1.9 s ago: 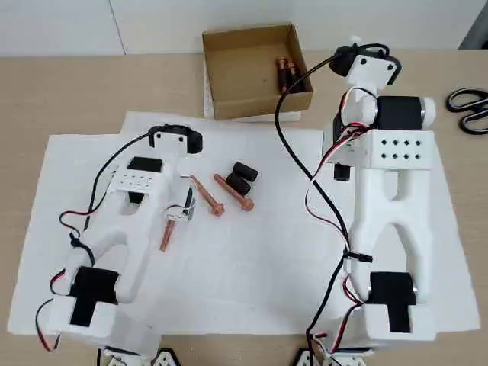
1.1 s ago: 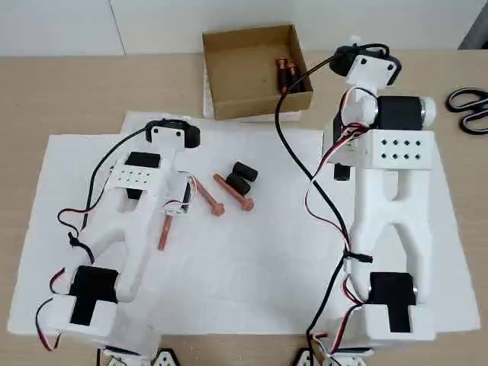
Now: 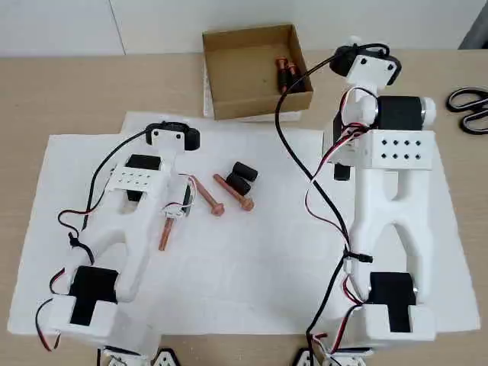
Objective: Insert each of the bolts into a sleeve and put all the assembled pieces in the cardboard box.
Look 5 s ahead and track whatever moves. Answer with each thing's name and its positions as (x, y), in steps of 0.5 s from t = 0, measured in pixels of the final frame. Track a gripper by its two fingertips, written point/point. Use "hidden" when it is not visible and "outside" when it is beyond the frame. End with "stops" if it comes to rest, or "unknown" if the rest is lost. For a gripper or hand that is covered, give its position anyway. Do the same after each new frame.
copper bolt: (169, 226) (169, 226) (170, 226) (163, 198) (173, 167) (195, 142) (193, 113) (190, 113) (194, 136) (198, 159) (216, 174)
black sleeve: (342, 169) (342, 169) (342, 169) hidden hidden (343, 169) (330, 174) (313, 182) (294, 193) (275, 203) (256, 214)
left gripper: (176, 217)/(165, 214) (176, 217)/(165, 214) (178, 217)/(167, 214) (171, 187)/(159, 185) (180, 155)/(168, 154) (201, 128)/(188, 128) (200, 98)/(184, 98) (197, 96)/(180, 97) (200, 119)/(182, 120) (202, 141)/(185, 143) (221, 156)/(204, 156)
right gripper: (333, 162)/(352, 165) (333, 162)/(352, 165) (333, 162)/(352, 165) (345, 151)/(365, 154) (344, 152)/(367, 153) (330, 162)/(353, 162) (318, 166)/(341, 166) (301, 174)/(324, 173) (282, 185)/(304, 182) (263, 197)/(285, 192) (245, 209)/(265, 202)

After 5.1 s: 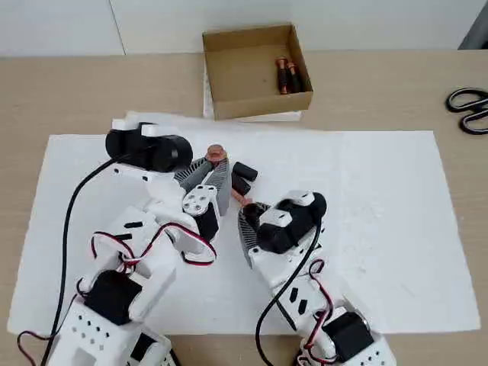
copper bolt: (220, 176) (224, 177) (230, 179) (236, 185) (235, 188) (235, 190) (235, 191) (236, 191) (238, 194) (239, 203) (239, 211)
left gripper: (226, 159)/(209, 159) (230, 160)/(212, 159) (236, 162)/(218, 161) (242, 168)/(224, 167) (240, 171)/(222, 170) (240, 173)/(222, 172) (240, 173)/(222, 172) (241, 172)/(223, 172) (243, 178)/(225, 176) (246, 188)/(228, 186) (246, 199)/(227, 194)
right gripper: (241, 211)/(262, 204) (234, 216)/(255, 209) (233, 218)/(255, 209) stops

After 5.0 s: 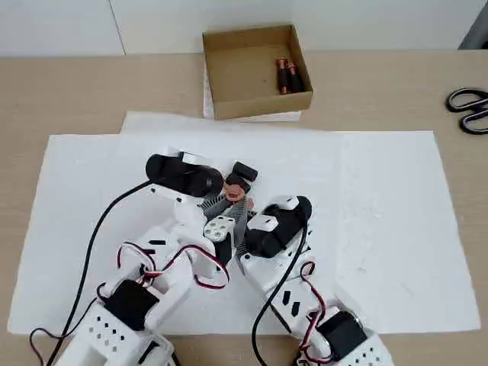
copper bolt: (239, 211) (244, 228) (247, 227) (291, 194) (317, 110) (322, 28) (285, 34) hidden hidden hidden hidden
black sleeve: (246, 223) hidden (248, 226) (291, 192) (317, 109) (322, 29) (285, 33) hidden hidden hidden hidden
left gripper: (246, 199)/(227, 194) (255, 213)/(224, 206) (242, 239)/(212, 216) (191, 221)/(149, 211) (157, 211)/(109, 209) (157, 219)/(109, 216) stops
right gripper: (236, 220)/(255, 212) (237, 220)/(257, 211) (236, 217)/(258, 209) (278, 180)/(303, 176) (303, 95)/(330, 94) (311, 23)/(332, 22) (275, 28)/(294, 26) (265, 45)/(285, 42) (258, 53)/(284, 47) (244, 47)/(280, 40) (235, 36)/(283, 26)

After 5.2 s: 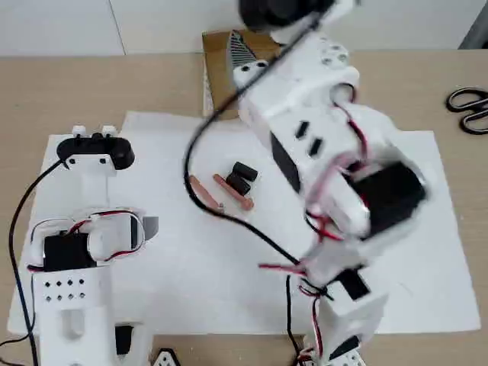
copper bolt: (234, 192) (234, 192) (234, 192) (234, 192) (234, 192) (233, 192) (229, 195) (224, 199) stops
black sleeve: (245, 172) (245, 172) (245, 172) (245, 172) (244, 172) (244, 174) (243, 174) (246, 173) (257, 172) (275, 179) (288, 190)
right gripper: (233, 30)/(286, 19) (241, 88)/(286, 77) (249, 146)/(286, 136) (245, 157)/(274, 148) (236, 161)/(262, 153) (230, 167)/(254, 158) (230, 172)/(251, 161) (234, 175)/(250, 162) (247, 174)/(262, 164) (265, 178)/(281, 171) (279, 187)/(296, 183)

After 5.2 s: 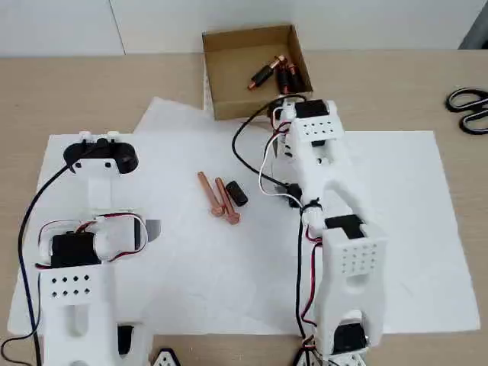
black sleeve: (294, 195) (293, 197) (292, 199) (292, 197) (296, 178) (313, 168) (335, 179) stops
small white paper sheet: (228, 219) (228, 219) (228, 219) (228, 219) (228, 219) (228, 219) (228, 219) (228, 219) (227, 217) (237, 218) (238, 220)
left gripper: (160, 222)/(111, 220) (160, 222)/(111, 220) (160, 222)/(111, 220) (161, 220)/(112, 218) (168, 211)/(120, 208) (187, 208)/(143, 198) (180, 235)/(144, 218) (169, 250)/(140, 232) (176, 249)/(147, 246) (192, 256)/(165, 262) (197, 261)/(169, 264)
right gripper: (284, 191)/(302, 188) (284, 192)/(301, 190) (283, 194)/(300, 191) (283, 192)/(301, 189) (287, 173)/(305, 171) (304, 163)/(322, 162) (326, 173)/(345, 174) stops

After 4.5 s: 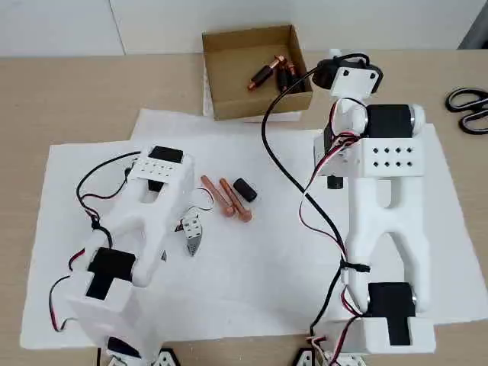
left gripper: (192, 256)/(165, 262) (197, 261)/(169, 264) (203, 241)/(171, 238) (217, 223)/(183, 221) (232, 208)/(197, 207) (242, 201)/(207, 202) (249, 201)/(213, 204) (255, 204)/(214, 207) (253, 199)/(212, 208) (246, 199)/(211, 208) (237, 199)/(210, 207)

